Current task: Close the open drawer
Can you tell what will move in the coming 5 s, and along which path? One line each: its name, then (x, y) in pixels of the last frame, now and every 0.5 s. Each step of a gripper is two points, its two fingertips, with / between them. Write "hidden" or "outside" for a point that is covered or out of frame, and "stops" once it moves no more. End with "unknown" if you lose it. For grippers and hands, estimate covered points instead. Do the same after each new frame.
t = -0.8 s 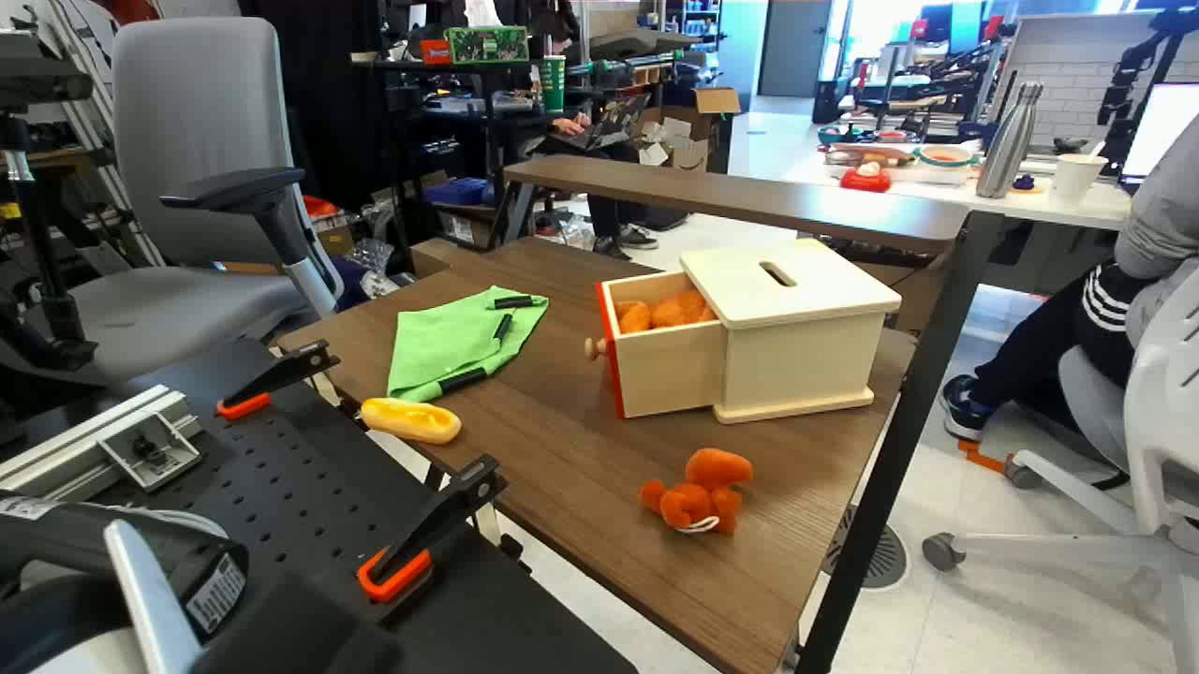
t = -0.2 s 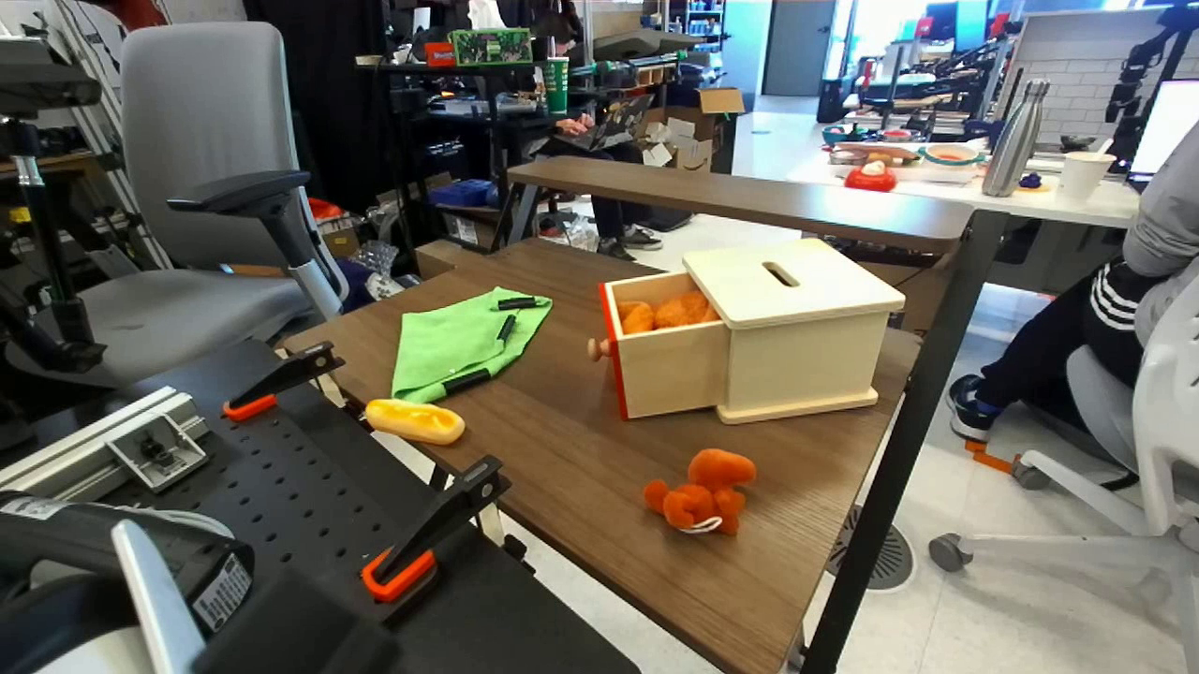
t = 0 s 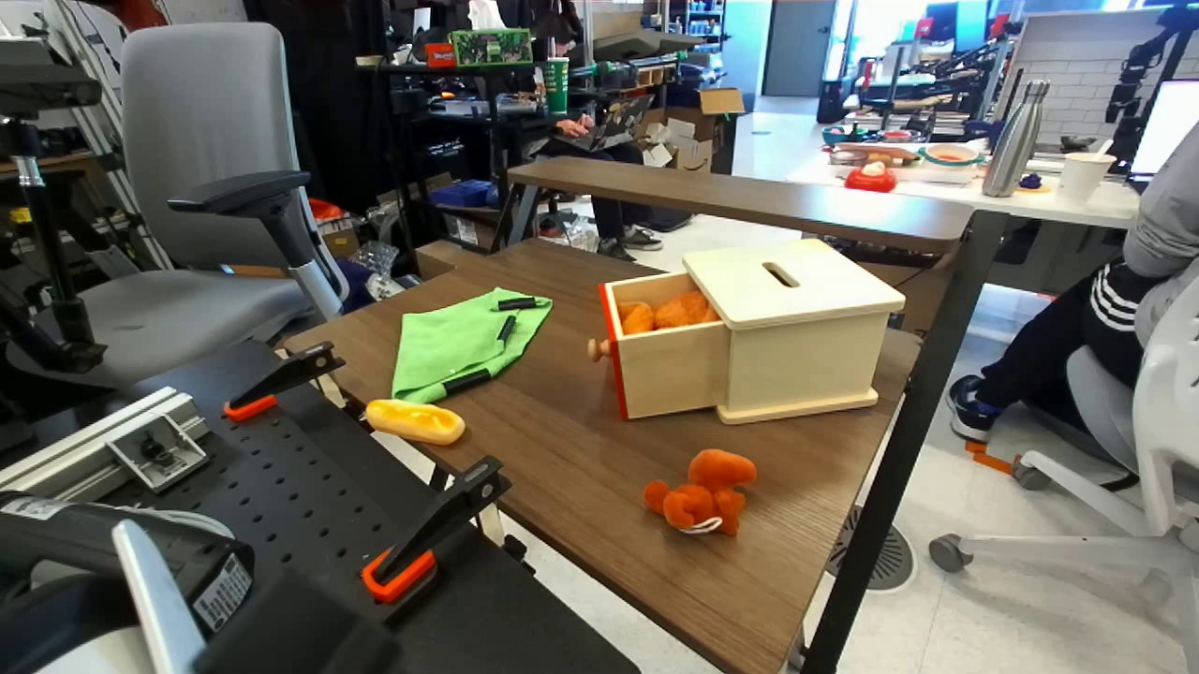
wooden drawer with red front: (671, 344) (671, 344) (671, 344) (671, 344) (671, 344) (671, 344) (673, 344) (680, 343) (691, 338) (712, 335) (742, 335)
gripper: (322, 3)/(333, 38) (451, 187)/(439, 176) (506, 260)/(484, 237) (539, 330)/(513, 297) (568, 371)/(539, 336) (591, 375)/(566, 335) (604, 378)/(593, 357) (607, 376)/(606, 372) (619, 367)/(617, 363) (640, 366)/(638, 362) (669, 364)/(667, 359)

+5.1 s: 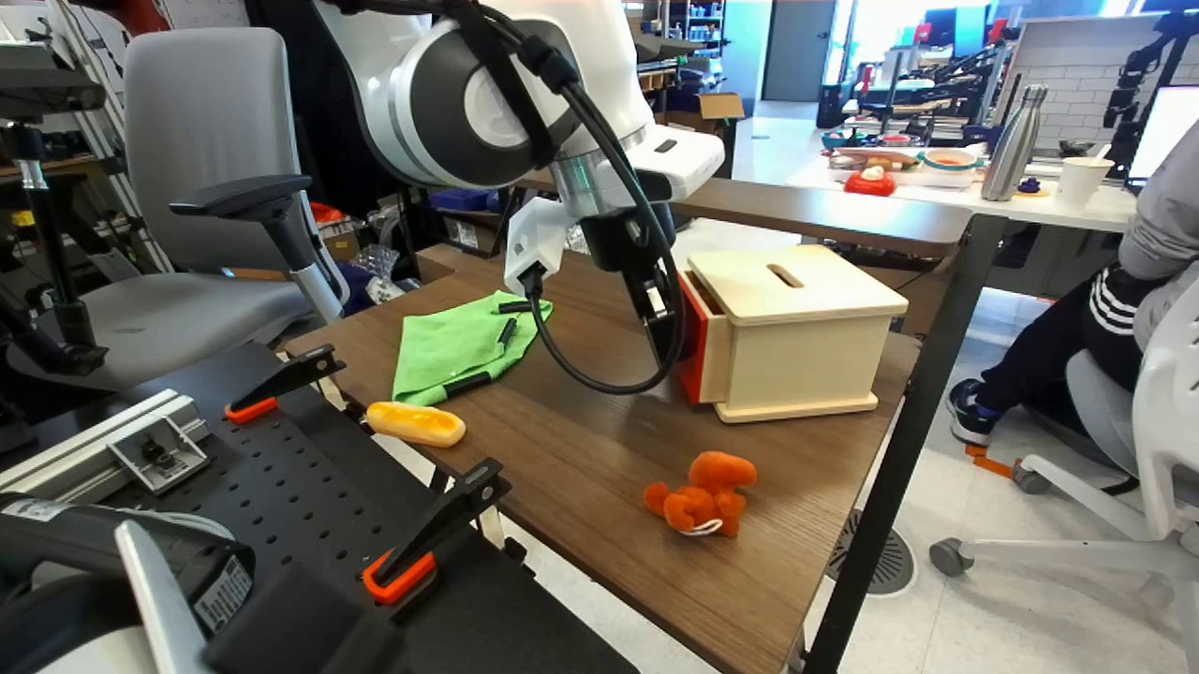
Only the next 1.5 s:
wooden drawer with red front: (746, 335) (763, 335) (774, 335) (774, 335)
gripper: (672, 363)/(669, 359) (688, 362)/(686, 358) (706, 370)/(697, 351) (704, 373)/(683, 330)

